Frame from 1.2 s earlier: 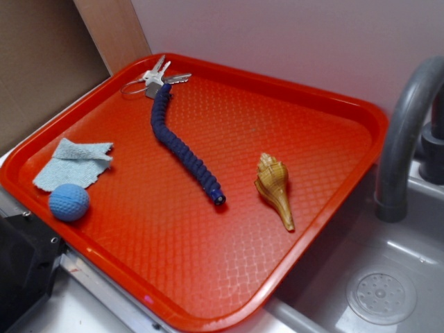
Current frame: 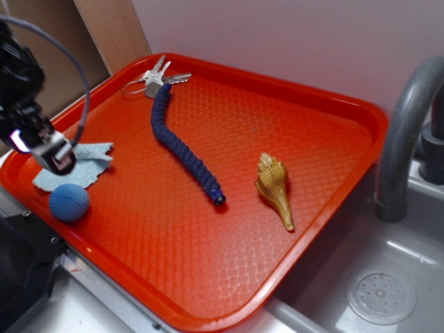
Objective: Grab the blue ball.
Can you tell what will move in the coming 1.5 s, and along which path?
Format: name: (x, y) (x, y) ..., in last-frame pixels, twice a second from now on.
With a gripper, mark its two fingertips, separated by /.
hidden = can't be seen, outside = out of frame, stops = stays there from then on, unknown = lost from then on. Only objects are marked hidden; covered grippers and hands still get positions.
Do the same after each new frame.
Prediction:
blue ball: (69, 203) (72, 210) (74, 212) (70, 181)
black robot gripper: (65, 169)/(21, 147) (85, 216)/(53, 188) (83, 228)/(63, 199) (75, 196)/(59, 170)

